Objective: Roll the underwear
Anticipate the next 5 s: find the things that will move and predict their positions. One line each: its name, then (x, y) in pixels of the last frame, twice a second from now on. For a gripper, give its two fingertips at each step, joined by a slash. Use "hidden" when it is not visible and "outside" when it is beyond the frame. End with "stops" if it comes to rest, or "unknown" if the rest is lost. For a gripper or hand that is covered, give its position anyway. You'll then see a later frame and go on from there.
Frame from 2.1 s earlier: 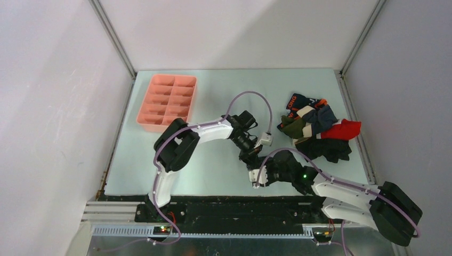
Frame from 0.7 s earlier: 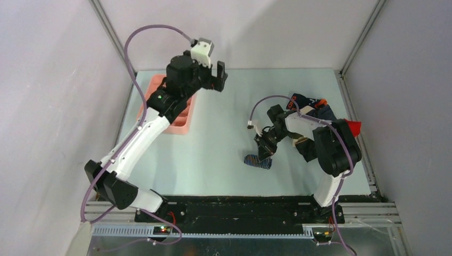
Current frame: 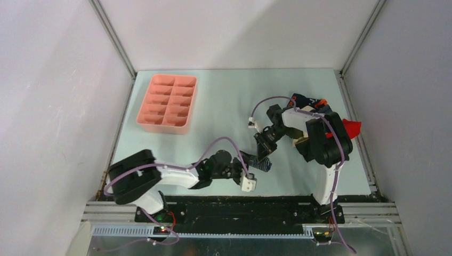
robot's left gripper: (256, 157)/(254, 173) (258, 157)/(255, 168) (254, 159)/(252, 165) (257, 158)/(256, 158) (258, 160)/(258, 160) (259, 159)/(258, 160) (260, 161)/(259, 161) (260, 161)/(259, 162) (257, 158)/(256, 164) (228, 129)/(234, 138) (248, 156)/(249, 168)
robot's right gripper: (258, 163)/(258, 162) (258, 163)/(258, 163) (258, 163)/(258, 163) (262, 160)/(269, 153) (299, 146)/(312, 131) (288, 187)/(289, 170) (275, 183)/(271, 168) (271, 168)/(270, 154) (270, 159)/(270, 158) stops

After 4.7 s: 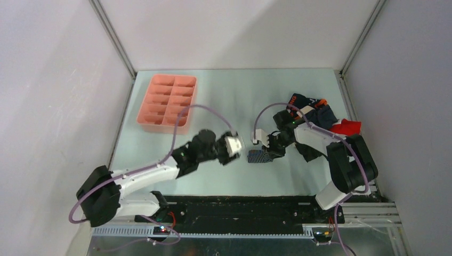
dark striped underwear: (260, 156) (260, 156) (260, 154) (261, 152) (260, 144) (252, 130) (200, 108) (174, 112) (172, 117) (174, 121) (174, 123)
robot's left gripper: (236, 142)/(240, 154) (254, 156)/(255, 168) (259, 153)/(258, 163) (264, 150)/(261, 157) (263, 153)/(263, 153) (253, 126)/(252, 126) (198, 109)/(198, 109) (171, 114)/(171, 115) (169, 119)/(169, 119) (173, 125)/(172, 125) (174, 128)/(173, 132)
robot's right gripper: (269, 158)/(269, 156) (269, 158)/(270, 157) (270, 158)/(270, 156) (270, 160)/(270, 159) (269, 160)/(271, 159) (300, 111)/(307, 103) (294, 127)/(303, 121) (295, 141)/(307, 134) (297, 144)/(309, 139) (300, 145)/(313, 139) (302, 145)/(316, 140)

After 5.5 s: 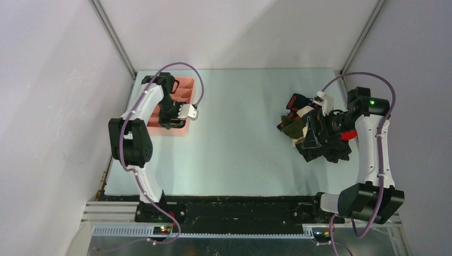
navy underwear with beige waistband: (319, 119) (319, 119) (319, 119) (319, 119) (315, 117) (257, 120) (269, 154) stops
robot's left gripper: (172, 118)/(169, 129) (176, 92)/(184, 104) (189, 113)/(203, 115) (190, 114)/(204, 116) (190, 110)/(205, 112) (189, 102)/(203, 106) (193, 116)/(206, 119) (225, 157)/(226, 170) (243, 175)/(237, 184) (250, 179)/(245, 184) (247, 184)/(247, 184)
robot's right gripper: (302, 146)/(316, 140) (317, 118)/(332, 119) (316, 114)/(327, 116) (320, 108)/(325, 109) (313, 102)/(313, 102) (286, 89)/(286, 89) (283, 130)/(289, 131) (285, 156)/(287, 149) (295, 157)/(298, 152) (298, 163)/(303, 159) (293, 165)/(299, 162)

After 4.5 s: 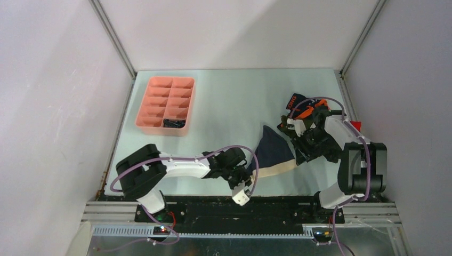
navy underwear with beige waistband: (270, 156) (270, 156) (269, 155) (255, 149) (247, 165) (240, 168) (240, 158) stops
robot's left gripper: (250, 180)/(246, 184) (247, 183)/(247, 183) (242, 179)/(242, 179) (224, 154)/(224, 154) (210, 161)/(210, 161) (211, 154)/(211, 154) (199, 114)/(208, 118) (199, 130)/(210, 132) (203, 139)/(210, 140) (209, 140)/(212, 140) (208, 135)/(208, 135)
robot's right gripper: (297, 164)/(302, 160) (293, 165)/(299, 162) (294, 165)/(294, 165) (287, 146)/(287, 146) (284, 159)/(284, 159) (271, 152)/(271, 152) (263, 103)/(269, 112) (265, 129)/(274, 126) (269, 134)/(277, 131) (270, 135)/(278, 132) (247, 151)/(250, 141)

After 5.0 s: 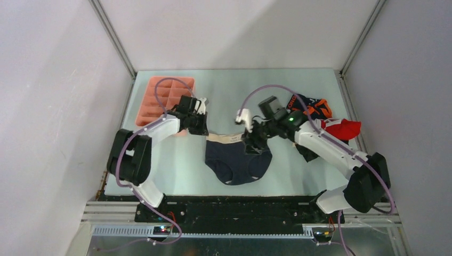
navy underwear with beige waistband: (238, 157) (235, 156) (234, 156) (234, 156) (233, 156) (232, 156) (228, 155) (227, 154) (231, 152) stops
robot's left gripper: (208, 134)/(208, 134) (203, 139)/(203, 139) (201, 136)/(201, 136) (200, 136)/(200, 136) (200, 136)/(200, 136) (200, 136)/(200, 136) (200, 128)/(200, 128) (208, 116)/(208, 116) (222, 119)/(222, 119) (228, 120)/(228, 120) (234, 122)/(234, 122)
robot's right gripper: (245, 152)/(247, 142) (206, 164)/(206, 158) (199, 163)/(198, 156) (200, 164)/(199, 158) (201, 168)/(200, 161) (197, 165)/(197, 164) (193, 158)/(193, 158) (204, 141)/(204, 141) (218, 144)/(218, 144) (228, 143)/(228, 143) (235, 148)/(235, 148)

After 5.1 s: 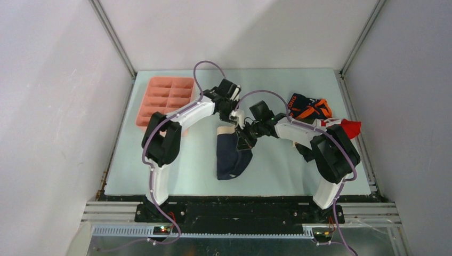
robot's left gripper: (236, 123)/(236, 123) (237, 121)/(237, 121) (240, 123)/(240, 123) (241, 120)/(246, 121) (234, 120)/(240, 122) (235, 131)/(239, 132) (229, 129)/(232, 130) (227, 127)/(231, 128) (231, 128)/(234, 128) (227, 135)/(228, 135) (227, 131)/(229, 132)
robot's right gripper: (237, 149)/(237, 149) (242, 146)/(242, 146) (245, 147)/(245, 147) (249, 146)/(250, 145) (260, 137)/(263, 136) (246, 132)/(247, 132) (246, 132)/(247, 133) (245, 134)/(246, 134) (242, 138)/(243, 138) (251, 149)/(252, 149) (246, 152)/(247, 152)

